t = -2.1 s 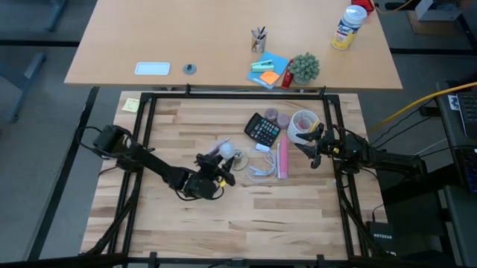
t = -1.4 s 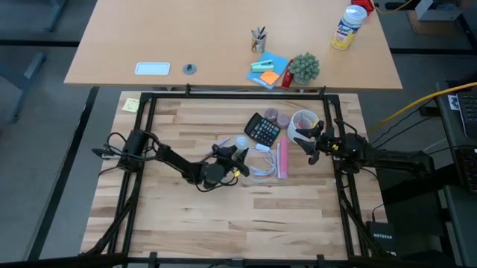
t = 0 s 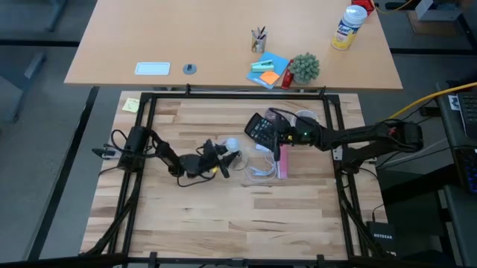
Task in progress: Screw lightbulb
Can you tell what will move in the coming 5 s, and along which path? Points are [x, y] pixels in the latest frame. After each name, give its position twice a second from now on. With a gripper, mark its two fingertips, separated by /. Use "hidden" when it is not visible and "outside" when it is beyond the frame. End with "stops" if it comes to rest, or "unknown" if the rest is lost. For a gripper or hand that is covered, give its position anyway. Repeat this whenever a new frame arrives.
robot's left gripper: [236, 147]/[239, 152] [240, 145]/[242, 151] [240, 151]/[242, 157] [240, 151]/[242, 158] [240, 153]/[242, 159] [240, 153]/[242, 160] [240, 153]/[242, 160] [239, 152]/[242, 161] [239, 154]/[242, 164] [239, 153]/[241, 163] [230, 150]/[234, 160]
robot's right gripper: [255, 140]/[256, 132] [248, 137]/[249, 130] [238, 143]/[239, 135] [237, 149]/[237, 141] [240, 147]/[240, 138] [239, 150]/[239, 142] stops

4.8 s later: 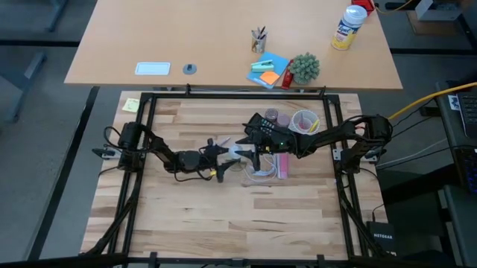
robot's left gripper: [234, 151]/[238, 161] [228, 154]/[231, 163] [230, 164]/[232, 172] [239, 168]/[240, 174] [238, 162]/[239, 164] [236, 158]/[236, 158] [230, 154]/[230, 154] [228, 149]/[228, 149] [227, 152]/[227, 152] [233, 162]/[233, 162] [232, 153]/[232, 154]

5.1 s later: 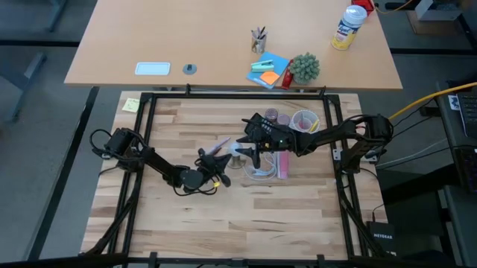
round lamp socket base: [236, 159] [234, 159] [213, 156] [212, 157] [212, 157] [211, 158] [211, 158] [211, 158] [217, 165] [232, 176] [232, 176]
light purple pen: [219, 147] [219, 147] [206, 134] hidden hidden hidden hidden hidden [198, 130] stops
dark brown pen: [210, 156] [210, 156] [199, 150] hidden hidden hidden hidden hidden hidden [197, 151] [197, 151]
coiled white power cord: [260, 165] [259, 165] [250, 164] [248, 164] [246, 163] [245, 163] [245, 163] [245, 163] [248, 166] [258, 170] [259, 170]
robot's left gripper: [231, 153]/[231, 153] [227, 148]/[227, 148] [225, 149]/[225, 149] [225, 149]/[226, 149] [223, 139]/[228, 143] [221, 116]/[226, 121] [216, 120]/[218, 126] [202, 128]/[204, 133] [210, 153]/[211, 159] [227, 163]/[227, 169] [223, 141]/[224, 148]
robot's right gripper: [236, 153]/[237, 146] [237, 155]/[237, 147] [237, 154]/[238, 146] [237, 154]/[238, 146] [237, 155]/[238, 147] [241, 162]/[241, 154] [241, 162]/[242, 155] [244, 167]/[246, 159] stops

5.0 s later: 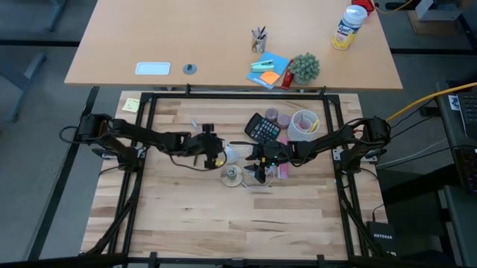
white light bulb: [231, 153] [236, 152] [241, 150] [241, 149] [244, 149] [245, 148] [246, 147] [245, 146] [244, 146] [239, 150] [235, 155]
robot's left gripper: [223, 141]/[224, 148] [223, 143]/[220, 151] [230, 146]/[226, 153] [236, 143]/[232, 151] [245, 145]/[240, 152] [247, 146]/[242, 153] [244, 145]/[242, 150] [240, 142]/[240, 148] [238, 144]/[240, 150] [235, 149]/[239, 155] [224, 159]/[230, 163]
robot's right gripper: [244, 167]/[246, 159] [244, 167]/[246, 159] [244, 167]/[246, 159] [244, 164]/[246, 156] [244, 164]/[246, 157] [245, 164]/[247, 157] [244, 163]/[246, 155] [251, 152]/[253, 144] [260, 147]/[263, 138] [263, 146]/[264, 137] [271, 138]/[273, 128]

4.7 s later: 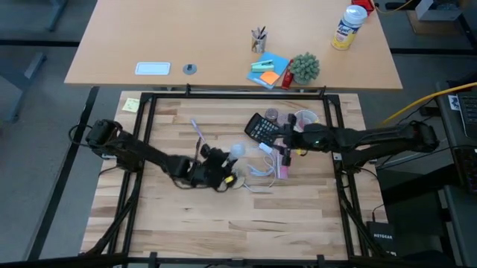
white light bulb: [236, 152] [234, 157] [232, 162] [236, 170] [249, 182] [241, 177] [231, 166] [236, 168] [236, 170] stops
robot's left gripper: [232, 153]/[237, 158] [225, 162]/[230, 166] [228, 164]/[234, 167] [230, 168]/[235, 172] [249, 183]/[251, 191] [239, 173]/[241, 181] [232, 166]/[231, 174] [237, 168]/[237, 175] stops
robot's right gripper: [267, 142]/[268, 132] [268, 146]/[268, 136] [250, 153]/[250, 144] [242, 153]/[242, 145] [242, 155]/[242, 146] [243, 156]/[243, 148] [243, 154]/[243, 146] [243, 153]/[243, 145] [243, 163]/[243, 154] stops

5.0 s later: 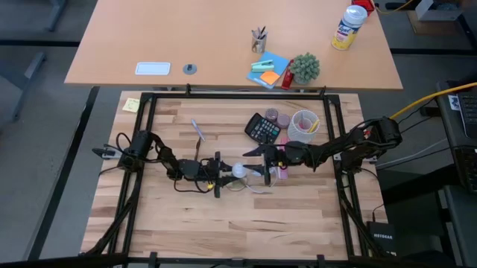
robot's right gripper: [243, 164]/[243, 155] [244, 165]/[244, 156] [240, 169]/[240, 160] [240, 170]/[240, 161] [240, 169]/[240, 160] [236, 171]/[235, 162] [239, 171]/[238, 163] [239, 171]/[238, 163] [241, 172]/[241, 163] [240, 169]/[240, 160] [240, 168]/[240, 159]

